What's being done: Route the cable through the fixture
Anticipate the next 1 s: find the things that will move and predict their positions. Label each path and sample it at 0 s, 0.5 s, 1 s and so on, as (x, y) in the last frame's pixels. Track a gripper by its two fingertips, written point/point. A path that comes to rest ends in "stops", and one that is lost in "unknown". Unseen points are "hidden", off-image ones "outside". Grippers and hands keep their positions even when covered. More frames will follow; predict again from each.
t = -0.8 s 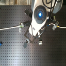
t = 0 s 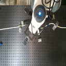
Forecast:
robot's right gripper: (37, 23)/(37, 23) (37, 24)/(37, 23) (37, 24)/(37, 24)

